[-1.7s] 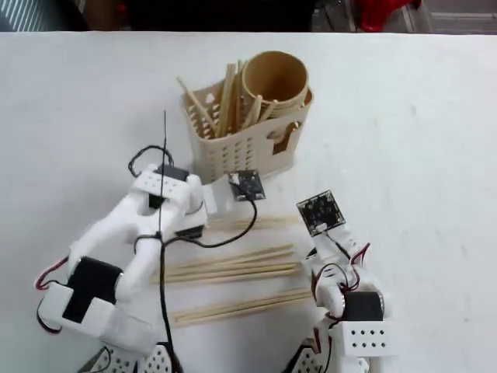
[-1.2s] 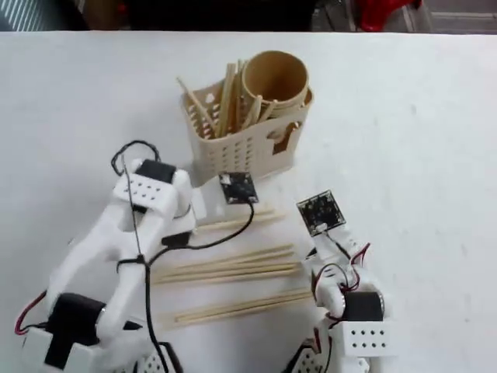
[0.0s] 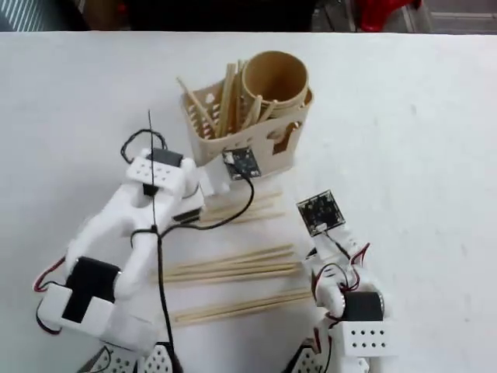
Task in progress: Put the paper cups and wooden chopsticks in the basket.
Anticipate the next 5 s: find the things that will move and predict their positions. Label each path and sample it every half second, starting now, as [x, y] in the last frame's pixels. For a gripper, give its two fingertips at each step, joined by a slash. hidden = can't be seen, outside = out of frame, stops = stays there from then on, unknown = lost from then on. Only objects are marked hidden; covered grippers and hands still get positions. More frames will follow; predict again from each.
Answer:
wooden chopstick: [213, 208] [208, 205] [204, 201] [202, 190] [207, 151] [207, 117] [207, 83] [209, 77] [216, 115] stops
wooden chopstick: [208, 215] [205, 211] [201, 206] [198, 195] [198, 156] [201, 123] [205, 89] [212, 82] [224, 117] stops
left gripper: [186, 213]/[188, 219] [182, 210]/[184, 216] [179, 206]/[180, 212] [175, 198]/[177, 204] [175, 168]/[179, 172] [186, 127]/[192, 131] [197, 87]/[205, 89] [205, 63]/[214, 65] [207, 64]/[217, 65] [186, 145]/[196, 152] [176, 198]/[185, 208]

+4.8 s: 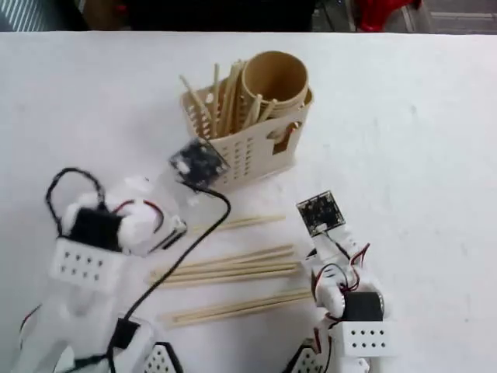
wooden chopstick: [214, 117] [214, 117] [214, 117] [214, 117] [214, 117] [214, 117] [214, 117] [216, 117] [221, 116] [224, 116] [225, 116]
wooden chopstick: [217, 227] [217, 226] [217, 225] [217, 225] [209, 217] [194, 154] [185, 69] [201, 52] [223, 86] [218, 108] [216, 117]
wooden chopstick: [196, 229] [196, 228] [196, 228] [196, 227] [188, 221] [178, 165] [175, 90] [200, 72] [213, 102] [202, 119] [197, 127]
left gripper: [172, 194]/[183, 204] [181, 203]/[189, 214] [189, 212]/[194, 223] [197, 221]/[200, 232] [187, 217]/[189, 223] [174, 164]/[178, 170] [169, 82]/[178, 87] [193, 24]/[206, 28] [203, 71]/[216, 75] [196, 171]/[205, 183] [191, 236]/[195, 251]

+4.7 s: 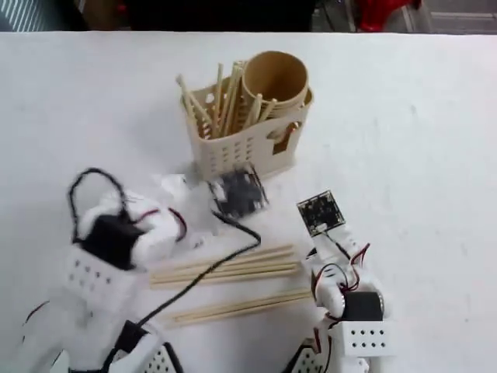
wooden chopstick: [222, 260] [222, 260] [222, 260] [222, 260] [222, 260] [222, 260] [222, 260] [222, 257] [222, 250] [222, 243] [222, 242]
wooden chopstick: [224, 263] [224, 263] [224, 263] [224, 263] [224, 263] [224, 263] [224, 263] [224, 262] [223, 257] [222, 252] [221, 251]
wooden chopstick: [224, 268] [224, 268] [224, 268] [224, 268] [224, 268] [224, 268] [224, 268] [224, 266] [224, 261] [224, 257] [224, 256]
wooden chopstick: [224, 274] [224, 274] [224, 274] [224, 274] [224, 274] [224, 274] [224, 274] [223, 271] [222, 266] [221, 261] [221, 260]
wooden chopstick: [222, 279] [222, 279] [222, 279] [222, 279] [222, 279] [222, 279] [222, 279] [222, 277] [220, 271] [219, 265] [219, 263]
wooden chopstick: [231, 305] [231, 305] [231, 305] [231, 305] [231, 305] [231, 305] [231, 305] [229, 300] [226, 285] [223, 271] [222, 268]
wooden chopstick: [247, 305] [247, 305] [247, 305] [247, 305] [247, 305] [247, 305] [247, 305] [247, 300] [246, 285] [245, 270] [245, 267]
wooden chopstick: [241, 312] [241, 312] [241, 312] [241, 312] [241, 312] [241, 312] [241, 312] [240, 306] [239, 291] [237, 276] [237, 273]
left gripper: [193, 211]/[200, 226] [190, 253]/[191, 267] [187, 295]/[181, 308] [175, 273]/[173, 284] [160, 235]/[165, 244] [146, 197]/[158, 205] [123, 180]/[138, 184] [108, 173]/[124, 174] stops
right gripper: [313, 242]/[321, 239] [313, 242]/[321, 239] [313, 242]/[321, 239] [311, 243]/[319, 239] [309, 244]/[317, 240] [307, 245]/[314, 240] [281, 278]/[283, 269] [261, 295]/[260, 282] [260, 274]/[261, 262] [260, 254]/[262, 241] [258, 242]/[261, 229]

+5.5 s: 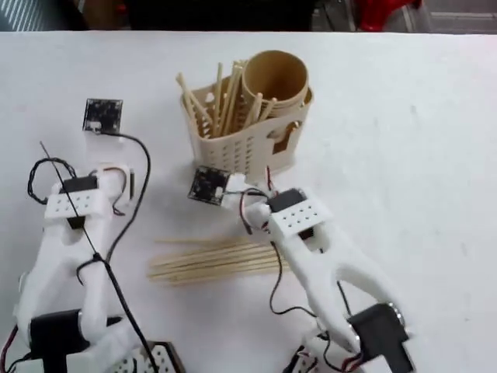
wooden chopstick: [222, 242] [222, 246] [222, 249] [222, 253] [225, 250] [230, 241] [232, 238] [232, 236] [232, 235] [231, 228] [228, 207]
wooden chopstick: [221, 251] [220, 254] [219, 256] [220, 258] [224, 254] [231, 244] [235, 242] [235, 240] [235, 238] [233, 232] [233, 207]
wooden chopstick: [224, 256] [224, 258] [224, 260] [224, 261] [226, 257] [233, 248] [236, 246] stops
wooden chopstick: [221, 260] [220, 262] [219, 263] [219, 264] [219, 259] [220, 251] [221, 250] stops
wooden chopstick: [219, 263] [218, 265] [218, 266] [218, 267] [218, 262] [218, 254] stops
right gripper: [256, 232]/[259, 220] [250, 241]/[253, 228] [245, 249]/[248, 236] [241, 260]/[242, 246] [239, 262]/[240, 248] [242, 251]/[244, 237] [244, 249]/[247, 235] [244, 246]/[246, 234] [240, 240]/[241, 234] [239, 235]/[241, 229] [247, 219]/[250, 213]

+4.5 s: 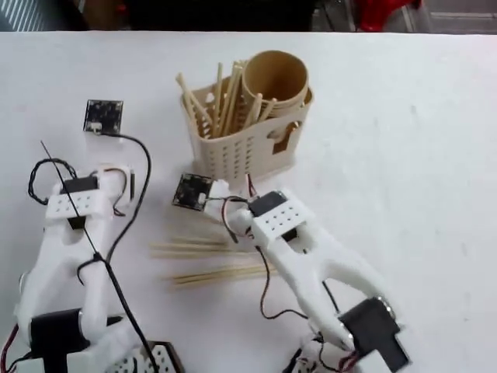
wooden chopstick: [231, 228] [228, 207] [211, 135] [189, 64] [206, 59] [216, 54] [228, 104] [231, 113] stops
wooden chopstick: [233, 232] [233, 207] [217, 138] [191, 67] [208, 62] [217, 58] hidden [241, 131] stops
right gripper: [239, 235]/[241, 229] [247, 219]/[250, 213] [227, 154]/[232, 149] [184, 64]/[193, 60] [197, 50]/[208, 46] [206, 40]/[218, 38] [213, 69]/[224, 67] [245, 173]/[254, 166] [242, 236]/[247, 224] [237, 251]/[241, 237] [235, 254]/[239, 240]

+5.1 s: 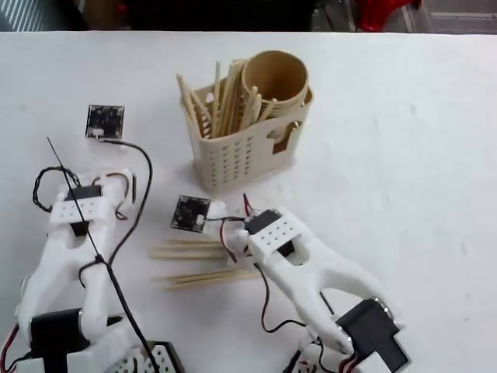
wooden chopstick: [236, 244] [238, 245] [243, 243] [248, 239] [251, 241] [253, 246] stops
wooden chopstick: [222, 249] [221, 246] [229, 245] stops
left gripper: [107, 180]/[123, 181] [107, 180]/[123, 181] [107, 180]/[123, 181] [107, 180]/[123, 181] [107, 180]/[123, 181] [107, 180]/[123, 181] [150, 206]/[159, 217] [180, 229]/[185, 244] [185, 238]/[187, 254] [189, 243]/[190, 258] [193, 239]/[194, 255]
right gripper: [235, 254]/[238, 240] [237, 249]/[238, 241] [241, 247]/[243, 240] [237, 242]/[239, 235] [241, 242]/[244, 233] [253, 247]/[258, 235] [301, 251]/[310, 243] [332, 254]/[343, 247] [329, 250]/[340, 245] stops

